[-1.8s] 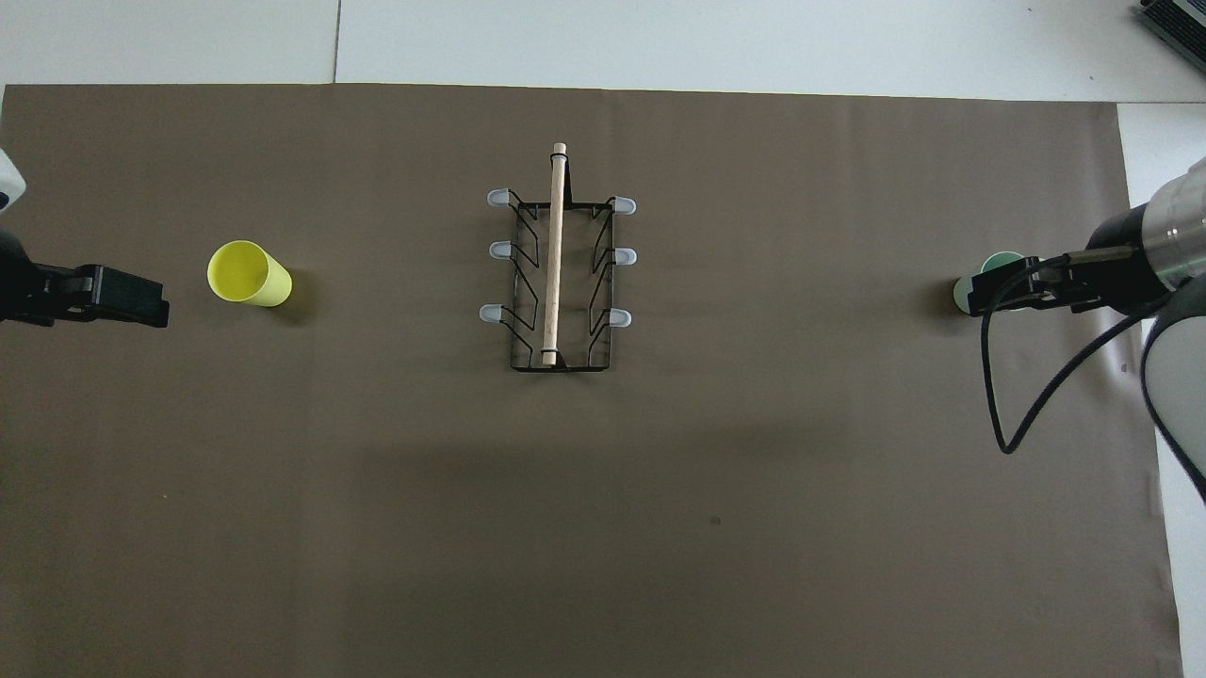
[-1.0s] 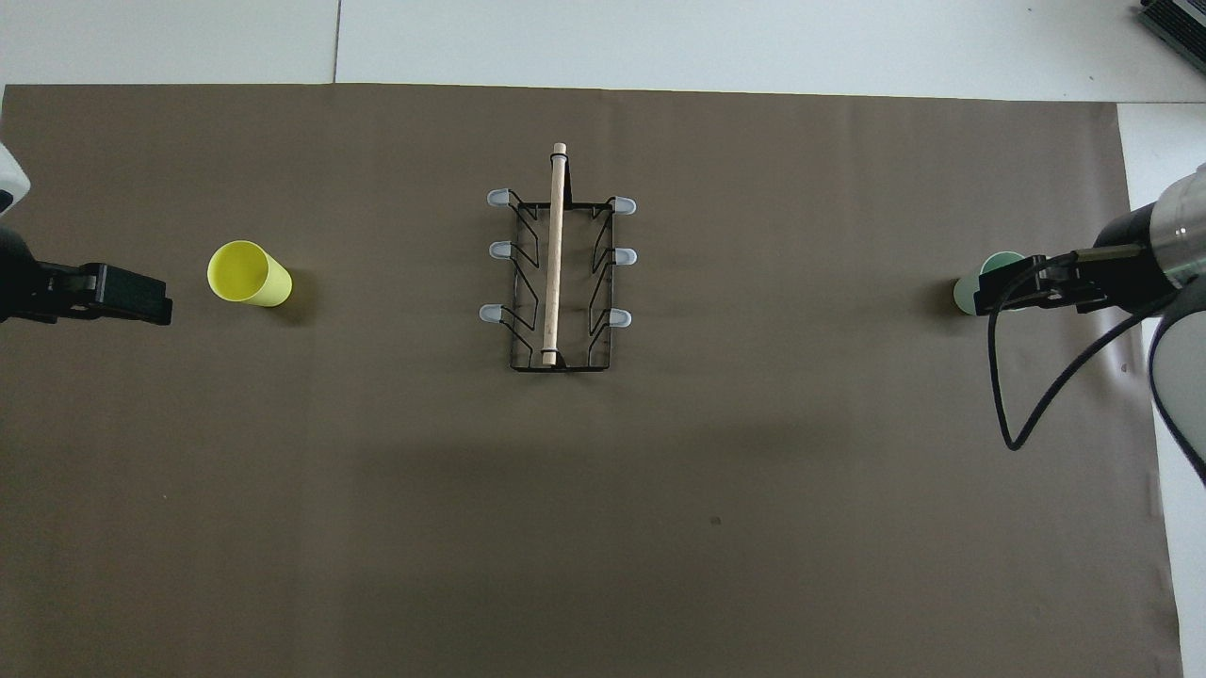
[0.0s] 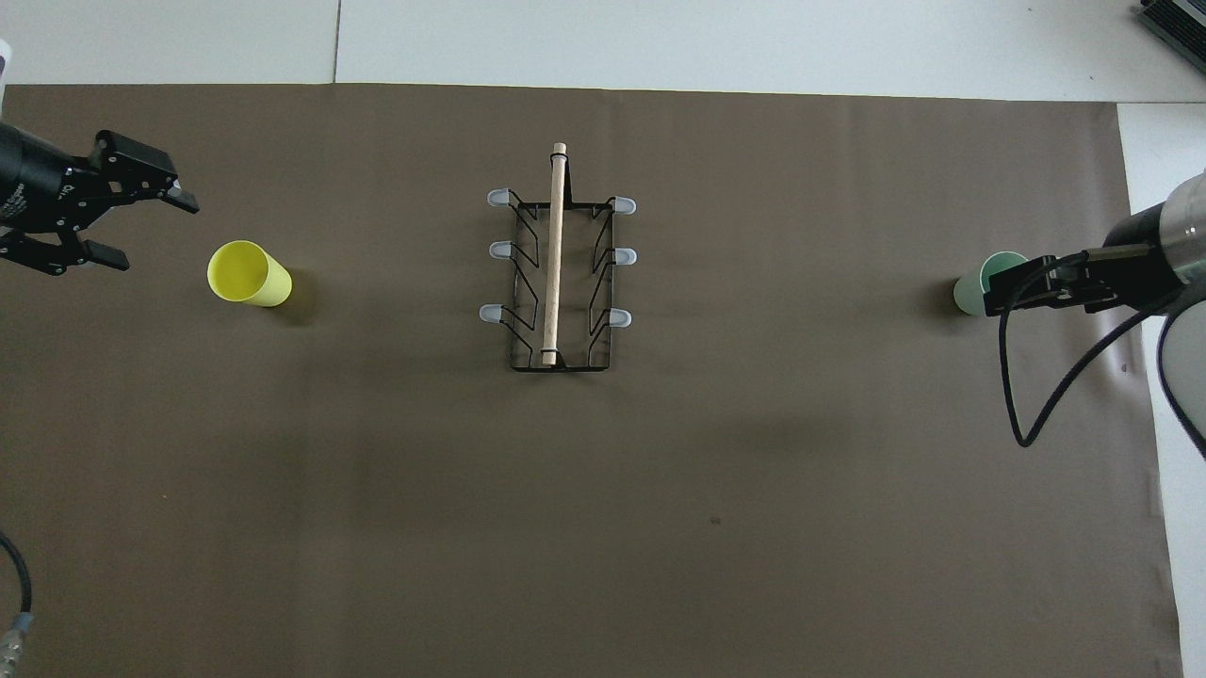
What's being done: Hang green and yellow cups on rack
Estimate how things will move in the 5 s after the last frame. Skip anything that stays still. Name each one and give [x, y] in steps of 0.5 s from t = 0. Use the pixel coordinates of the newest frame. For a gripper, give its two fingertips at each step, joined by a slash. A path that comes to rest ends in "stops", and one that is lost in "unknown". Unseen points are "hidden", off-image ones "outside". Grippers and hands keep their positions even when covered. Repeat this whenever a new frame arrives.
yellow cup: [249, 275] [249, 275] [249, 275] [249, 275] [249, 275] [249, 275] [249, 275] [249, 275] [243, 270] [213, 264] [177, 254]
pale green cup: [997, 284] [997, 284] hidden [997, 284] [997, 284] [997, 284] [997, 284] [1010, 288] [1025, 294] [1023, 283] [1021, 273]
robot's left gripper: [186, 204]/[123, 259] [128, 199]/[133, 279] [152, 253]/[177, 316] [172, 267]/[201, 325] [197, 262]/[229, 318] [223, 256]/[257, 310] [241, 248]/[276, 301] [249, 243]/[285, 296] [260, 247]/[286, 284] [241, 246]/[267, 285] [195, 227]/[219, 271]
robot's right gripper: [1088, 301]/[994, 305] [1096, 285]/[1010, 323] [1011, 258]/[958, 327] [947, 262]/[937, 335] [885, 279]/[908, 340] [936, 276]/[966, 334] [962, 270]/[990, 328] [985, 265]/[1013, 321] [1002, 268]/[1025, 312] [1004, 264]/[1020, 303] [989, 244]/[997, 288]

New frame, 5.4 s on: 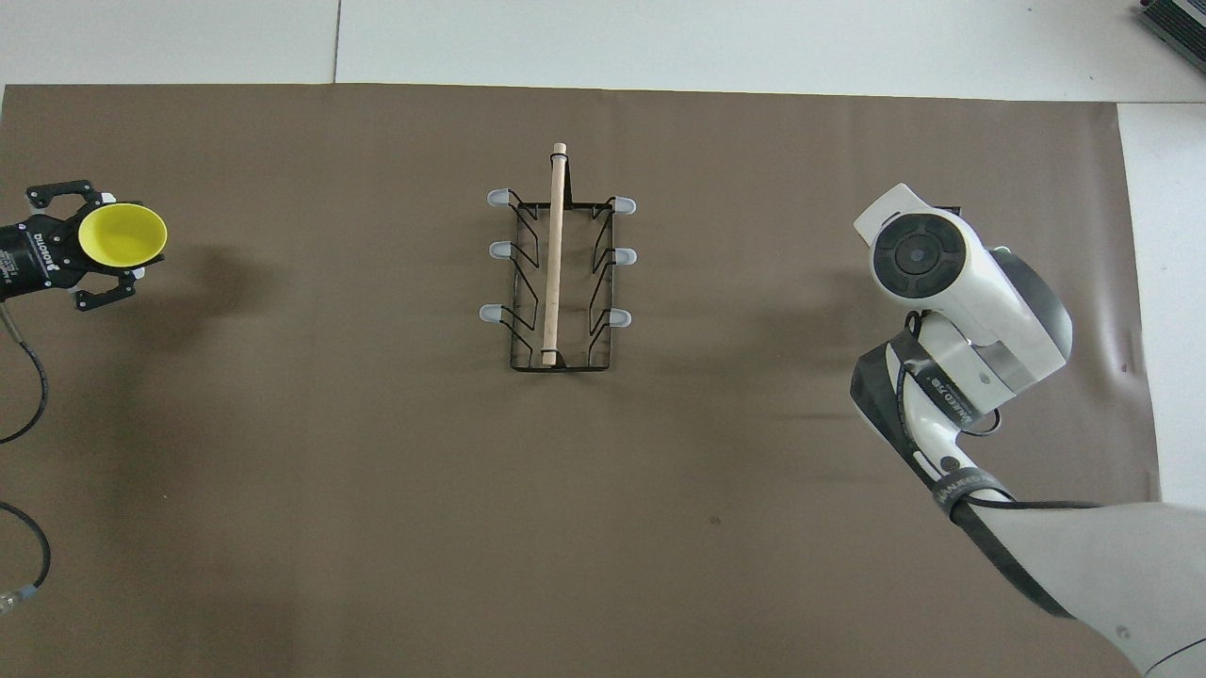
yellow cup: [123, 234] [88, 224] [53, 215] [9, 211] [1, 205] [10, 202] [30, 209] [37, 213] [40, 215] [42, 216] [57, 216]
pale green cup: hidden hidden [791, 289] [736, 256] [679, 225] [610, 266] [599, 278] [586, 273] [583, 262] [589, 265] [599, 292]
robot's left gripper: [139, 203]/[159, 252] [89, 189]/[94, 241] [66, 180]/[54, 231] [9, 174]/outside outside outside [9, 174]/outside [9, 178]/outside [14, 180]/outside [16, 181]/outside [24, 182]/outside
robot's right gripper: [951, 246]/[945, 292] [883, 260]/[865, 305] [786, 264]/[761, 307] [727, 235]/[701, 279] [668, 203]/[633, 243] [612, 244]/[573, 278] [600, 257]/[561, 290] [586, 256]/[547, 288] [580, 227]/[539, 261] [590, 239]/[551, 270] [600, 270]/[562, 299]

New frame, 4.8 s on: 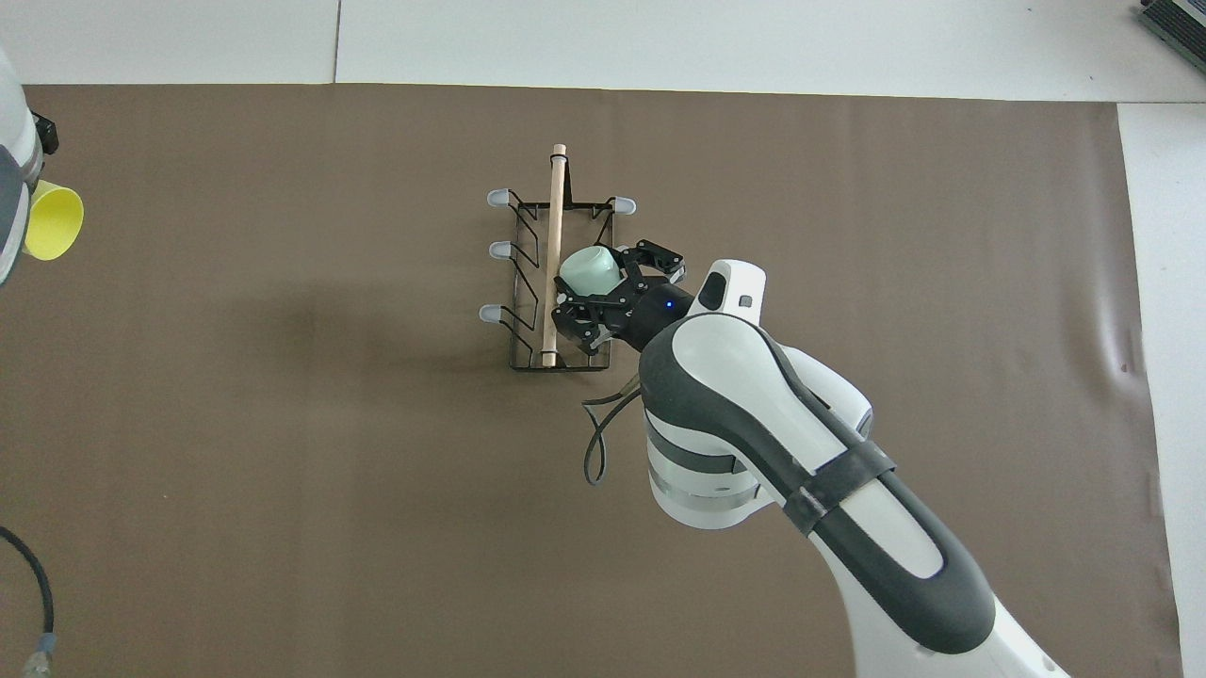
yellow cup: [43, 217] [73, 215] hidden hidden hidden [291, 264] [377, 276] [449, 291] [457, 307] stops
pale green cup: [592, 273] [607, 315] [603, 320] [605, 328] [605, 328] [607, 328] hidden hidden hidden hidden hidden
robot's left gripper: [17, 183]/outside [49, 179]/[14, 234] [104, 182]/[81, 242] [132, 193]/[105, 252] [184, 208]/[159, 267] [305, 243]/[283, 299] [397, 239]/[375, 294] [448, 267]/[424, 318] [453, 283]/[429, 333] stops
robot's right gripper: [595, 253]/[557, 283] [608, 292]/[571, 321] [622, 286]/[567, 329] [642, 235]/[587, 290] [717, 171]/[682, 243] [816, 187]/[809, 263] [877, 208]/[884, 288] [905, 252]/[893, 336] [945, 316]/[898, 387] [920, 361]/[844, 407] [1011, 327]/[930, 358]

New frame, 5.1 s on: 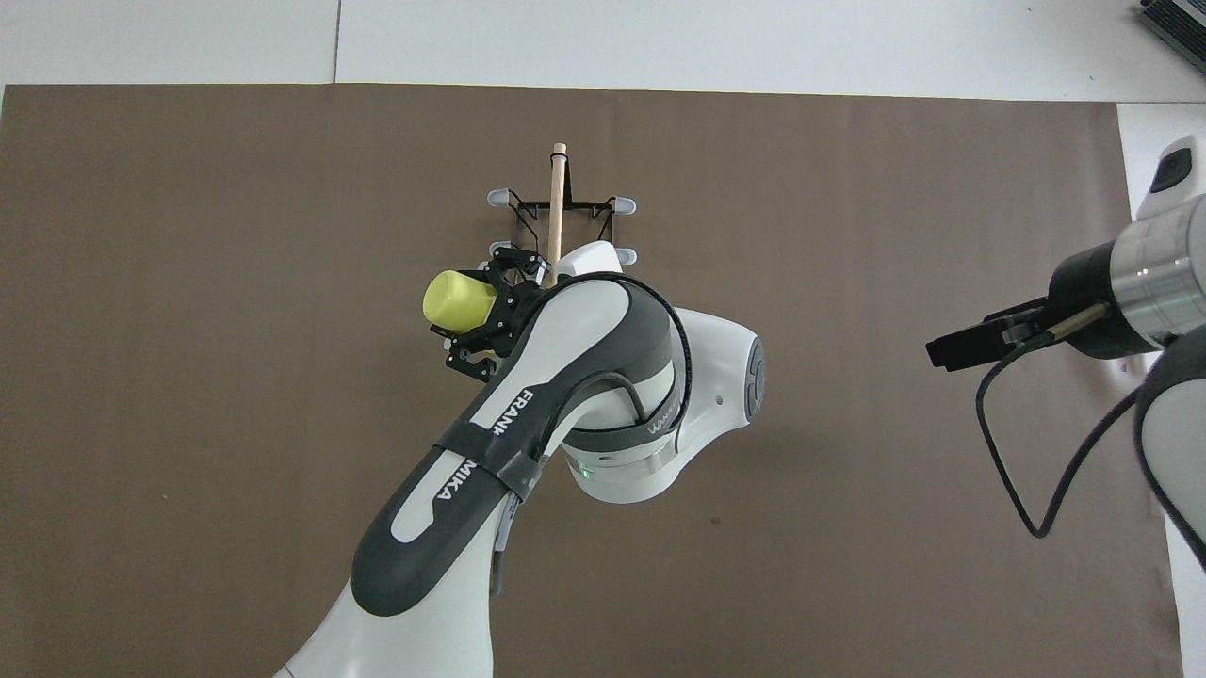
yellow cup: [464, 301] [498, 318] stops
robot's left gripper: [459, 276]/[436, 326] [477, 270]/[445, 342] [445, 242]/[417, 319] [325, 163]/[298, 250] [241, 120]/[197, 199] [223, 129]/[158, 185] [213, 210]/[124, 218] [164, 295]/[65, 294] [171, 327]/[73, 326] [152, 332]/[48, 328] [131, 328]/[22, 324]
robot's right gripper: [1018, 324]/[935, 354] [1057, 314]/[963, 331] [1070, 284]/[977, 297] [1066, 297]/[972, 307] stops

